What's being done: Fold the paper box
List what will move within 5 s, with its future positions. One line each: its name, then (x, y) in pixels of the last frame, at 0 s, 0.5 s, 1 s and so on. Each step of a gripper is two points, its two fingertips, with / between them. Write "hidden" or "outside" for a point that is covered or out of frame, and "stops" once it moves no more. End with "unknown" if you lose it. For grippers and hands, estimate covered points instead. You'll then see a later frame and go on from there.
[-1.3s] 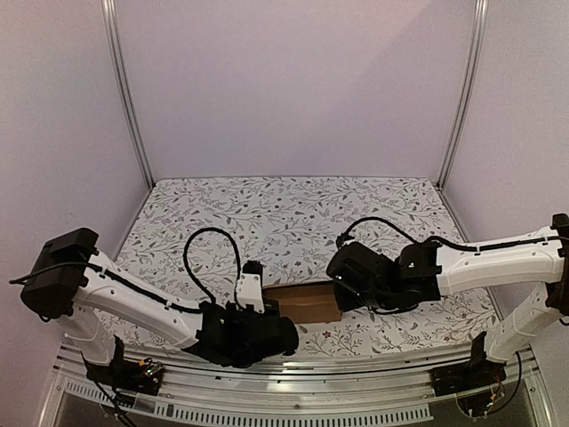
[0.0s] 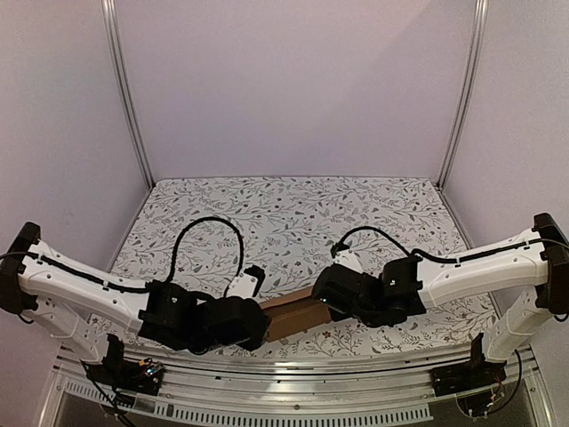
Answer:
brown cardboard box: (295, 312) (295, 312) (296, 312) (301, 310) (306, 308) (306, 308) (304, 307) (303, 307) (304, 306) (304, 306) (288, 300)
robot's left gripper: (247, 311)/(270, 321) (260, 303)/(260, 303) (279, 306)/(279, 306) (285, 310)/(285, 310) (289, 309)/(289, 309) (289, 309)/(289, 309) (289, 309)/(289, 309) (273, 283)/(281, 287) (265, 278)/(265, 278) (281, 288)/(281, 288) (282, 291)/(282, 291)
robot's right gripper: (341, 291)/(341, 291) (340, 291)/(340, 291) (340, 291)/(340, 291) (337, 291)/(352, 286) (331, 274)/(332, 274) (333, 274)/(333, 274) (331, 280)/(331, 280) (338, 275)/(338, 275) (353, 314)/(353, 314) (325, 324)/(325, 324) (298, 313)/(298, 313)

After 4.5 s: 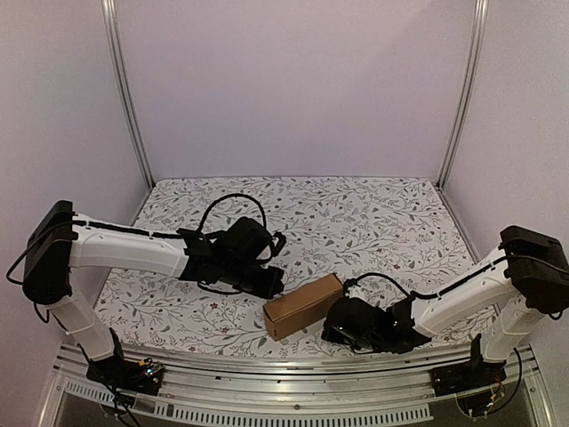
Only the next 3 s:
brown cardboard box: (304, 306) (288, 300) (284, 297) (292, 302) (296, 307) stops
robot's left gripper: (281, 288)/(281, 288) (282, 291)/(282, 291) (276, 284)/(276, 284) (278, 288)/(278, 288) (259, 265)/(274, 269) (222, 219)/(261, 229) (169, 201)/(209, 214)
robot's right gripper: (325, 324)/(325, 324) (298, 313)/(298, 313) (294, 301)/(294, 301) (327, 297)/(327, 297) (351, 275)/(371, 274) (373, 227)/(415, 222) (398, 220)/(440, 207)

